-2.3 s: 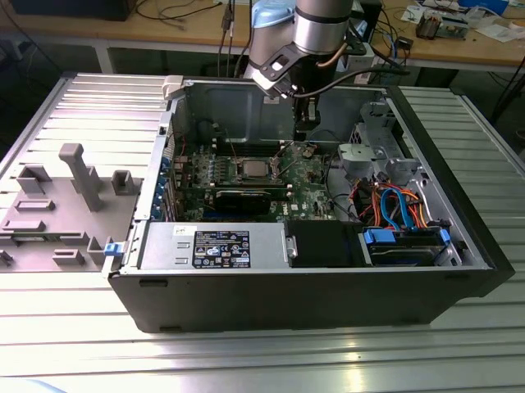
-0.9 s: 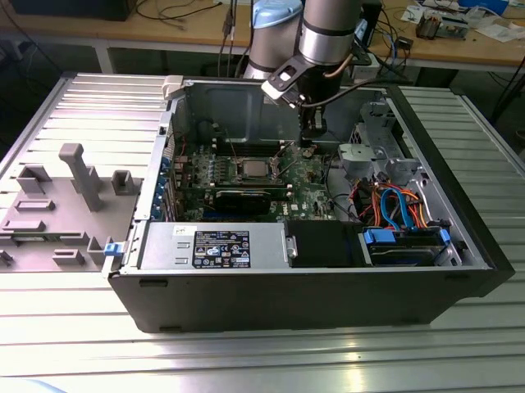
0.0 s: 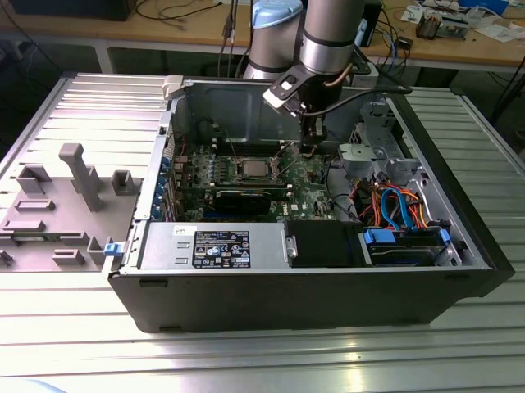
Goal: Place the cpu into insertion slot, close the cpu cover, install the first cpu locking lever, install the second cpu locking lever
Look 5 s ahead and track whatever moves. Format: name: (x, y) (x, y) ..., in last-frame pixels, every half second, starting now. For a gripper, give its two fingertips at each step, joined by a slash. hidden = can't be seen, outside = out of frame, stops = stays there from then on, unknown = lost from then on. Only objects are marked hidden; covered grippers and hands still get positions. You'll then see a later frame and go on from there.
gripper: (305, 152)/(305, 152) (300, 153)/(300, 152) (298, 153)/(298, 153) (297, 153)/(297, 153) (296, 153)/(296, 153) (296, 153)/(296, 153) (295, 153)/(295, 153) (295, 153)/(295, 153) (293, 153)/(293, 153) stops

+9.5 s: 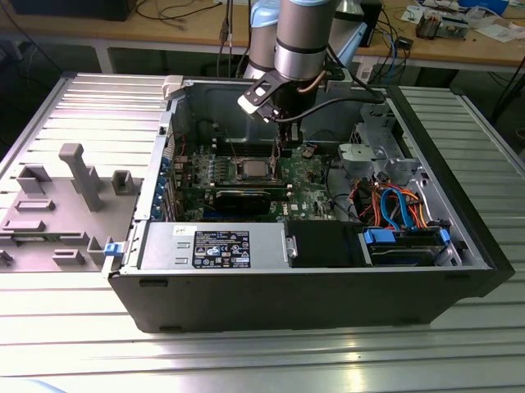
metal CPU socket cover: (275, 156) (275, 156) (274, 156) (272, 157) (260, 165) (255, 168) stops

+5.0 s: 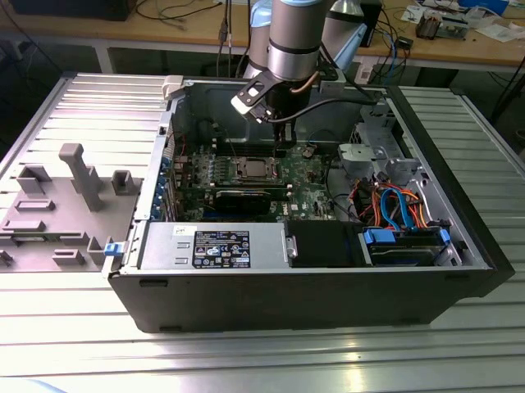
gripper: (279, 157)/(279, 157) (278, 157)/(278, 157) (263, 160)/(263, 160) (257, 162)/(257, 162) (251, 164)/(251, 164) (246, 166)/(246, 166) (244, 166)/(244, 166) stops

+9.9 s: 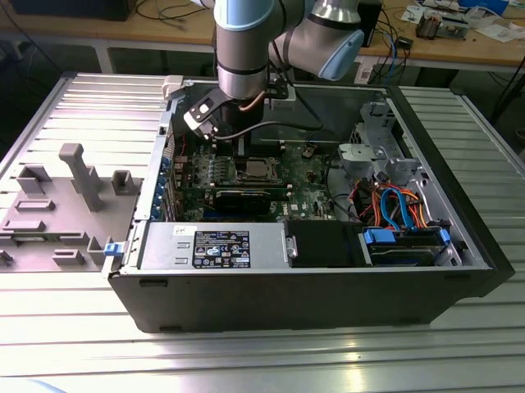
gripper: (241, 168)/(241, 168) (242, 168)/(242, 168) (242, 167)/(242, 167) (242, 167)/(242, 167) (244, 167)/(244, 166) (250, 167)/(250, 166) stops

